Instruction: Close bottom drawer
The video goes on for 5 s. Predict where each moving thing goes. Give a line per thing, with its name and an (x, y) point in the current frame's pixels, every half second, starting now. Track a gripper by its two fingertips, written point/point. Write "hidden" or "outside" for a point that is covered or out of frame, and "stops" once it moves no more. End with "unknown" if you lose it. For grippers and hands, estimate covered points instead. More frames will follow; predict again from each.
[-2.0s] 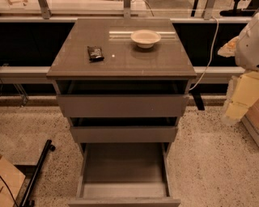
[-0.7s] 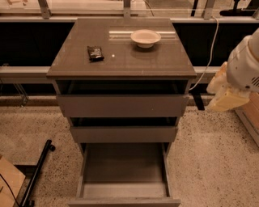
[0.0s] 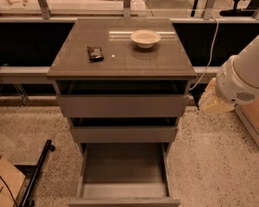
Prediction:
robot gripper with yellow fingers: (200, 103)/(200, 108) (197, 111)/(198, 116) (190, 125)/(191, 130) (182, 141)/(183, 146) (171, 156)/(172, 160) (158, 169)/(159, 173) (153, 173)/(154, 177) (153, 183)/(154, 186) (152, 188)/(154, 191) (150, 190)/(152, 193) (149, 192)/(151, 195)

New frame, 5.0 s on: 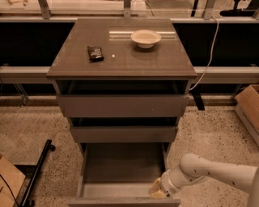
grey cabinet drawer: (125, 175) (125, 175) (125, 175) (125, 174) (125, 172) (125, 171) (125, 166) (125, 161) (124, 158) (124, 156) (124, 155)
robot gripper with yellow fingers: (149, 192)/(151, 195) (148, 194)/(150, 198) (150, 201)/(152, 203) (152, 205)/(153, 205) (150, 205)/(151, 205) (149, 204)/(150, 205) (146, 196)/(147, 199) (144, 190)/(145, 193) (142, 182)/(143, 185) (140, 173)/(141, 176) (140, 173)/(142, 175)

